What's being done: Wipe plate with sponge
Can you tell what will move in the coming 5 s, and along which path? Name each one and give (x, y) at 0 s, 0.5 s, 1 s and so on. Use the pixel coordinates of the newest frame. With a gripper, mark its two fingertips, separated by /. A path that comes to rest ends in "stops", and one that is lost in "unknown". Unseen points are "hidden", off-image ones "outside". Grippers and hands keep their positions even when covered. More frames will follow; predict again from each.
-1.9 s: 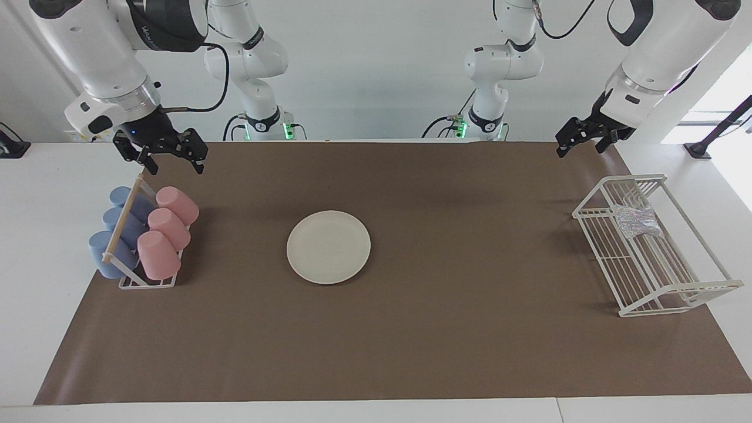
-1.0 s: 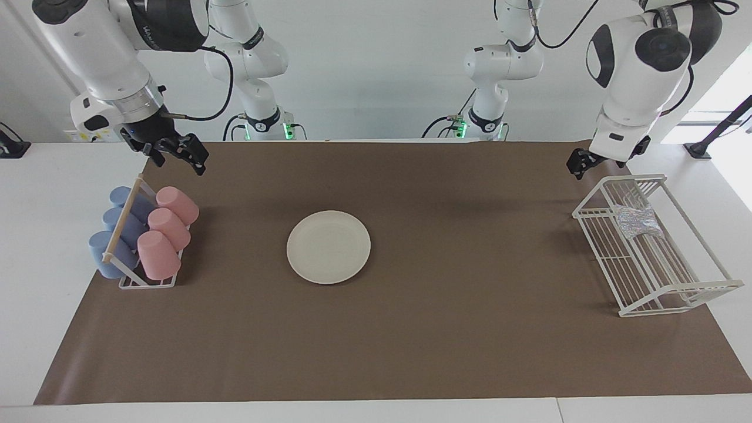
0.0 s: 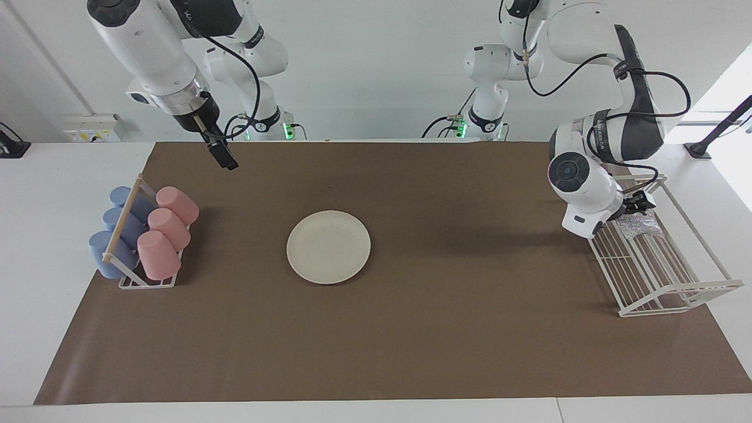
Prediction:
silver scrubbing sponge: (637, 221) (640, 221) (642, 221) (603, 205) (546, 189) (490, 177) (437, 165) (413, 156) (410, 147) (414, 145) (416, 145)
robot's left gripper: (604, 224)/(643, 211) (621, 221)/(631, 217) (627, 218)/(629, 217) (604, 194)/(606, 193) (552, 176)/(553, 176) (490, 169)/(491, 169) (452, 155)/(452, 156) (426, 146)/(426, 147) (425, 138)/(426, 139) (429, 134)/(429, 135) (428, 131)/(428, 132)
robot's right gripper: (235, 134)/(245, 164) (250, 131)/(257, 162) (284, 125)/(292, 155) (309, 126)/(313, 155) (346, 125)/(346, 152) (346, 125)/(346, 152) (359, 121)/(362, 147) (392, 125)/(397, 148) (399, 131)/(402, 154) (409, 137)/(411, 153) (413, 144)/(414, 146)

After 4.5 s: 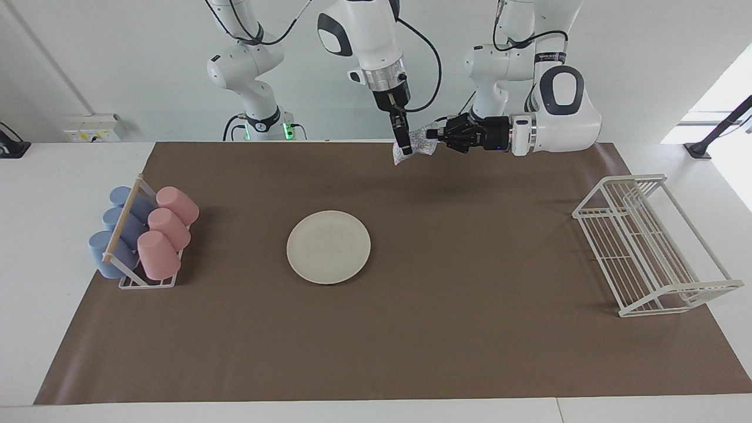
silver scrubbing sponge: (415, 145) (416, 145) (412, 150) (382, 180) (349, 222) (345, 231) (312, 246) (347, 232) (345, 233) (320, 244) (341, 236)
robot's left gripper: (429, 133)/(429, 134) (428, 131)/(428, 132) (429, 124)/(431, 136) (453, 132)/(461, 150) (478, 146)/(497, 158) (500, 163)/(527, 171) (506, 167)/(533, 173) stops
robot's right gripper: (410, 138)/(412, 152) (413, 144)/(414, 146) (413, 144)/(413, 146) (360, 190)/(361, 192) (343, 223)/(344, 225) (327, 242)/(329, 243) (308, 248)/(309, 250) (341, 235)/(343, 237) (330, 241)/(332, 242) (316, 246)/(317, 248) (347, 233)/(348, 235)

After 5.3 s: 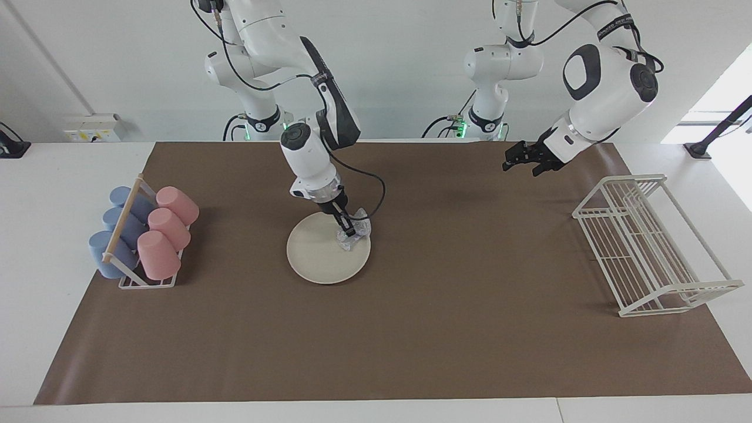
silver scrubbing sponge: (355, 230) (372, 218) (382, 185) (386, 156) (402, 143) (401, 144) (400, 145) (404, 146) (414, 148) (438, 161) (484, 172)
robot's left gripper: (506, 168)/(534, 173) (498, 168)/(522, 173) (465, 175)/(477, 182) (453, 165)/(455, 174) (441, 143)/(444, 155) (424, 131)/(430, 145) (412, 136)/(416, 144) (414, 140)/(415, 141) (428, 144)/(428, 145) (448, 158)/(448, 159) (484, 171)/(486, 171)
robot's right gripper: (350, 233)/(351, 235) (379, 222)/(380, 224) (377, 183)/(378, 185) (389, 149)/(390, 151) (397, 144)/(398, 146) (396, 144)/(397, 146) (396, 144)/(397, 146) (396, 144)/(397, 147) (347, 136)/(367, 154) (284, 155)/(320, 164) (226, 167)/(264, 172)

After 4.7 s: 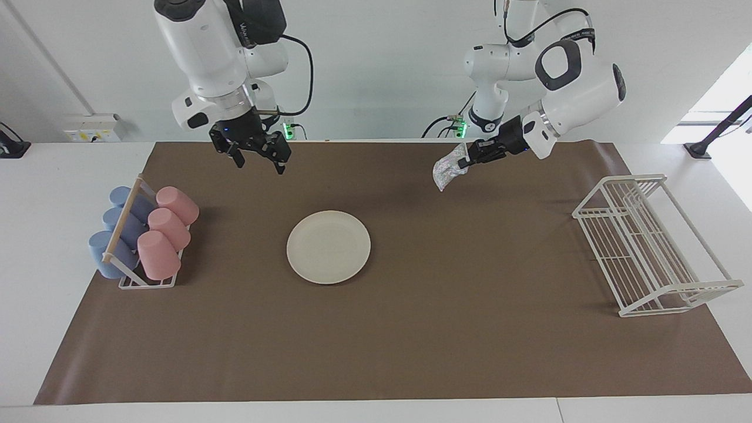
silver scrubbing sponge: (451, 167) (515, 176) (594, 177) (647, 191) (647, 215) (642, 219) (639, 221) (636, 222) stops
robot's left gripper: (460, 165)/(461, 165) (516, 170)/(518, 170) (597, 168)/(599, 167) (641, 186)/(643, 184) (640, 211)/(642, 210) (634, 216)/(636, 215) (631, 218)/(636, 215) (616, 226)/(646, 205) (601, 230)/(634, 206) (584, 224)/(612, 199) (562, 181)/(593, 163)
robot's right gripper: (246, 166)/(283, 172) (226, 167)/(264, 171) (207, 172)/(248, 171) (187, 172)/(227, 174) (160, 170)/(201, 171) (161, 170)/(202, 170) (161, 170)/(202, 170) (162, 170)/(203, 170) (164, 169)/(205, 170) stops

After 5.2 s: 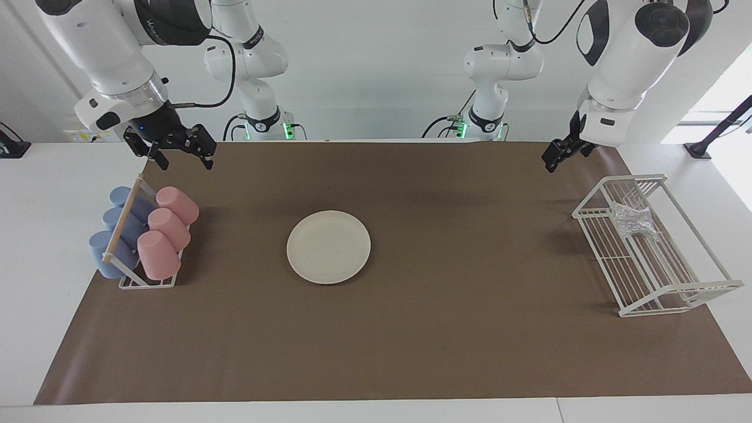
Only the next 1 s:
robot's left gripper: (552, 168)/(584, 153) (537, 141)/(572, 135) (546, 133)/(584, 132)

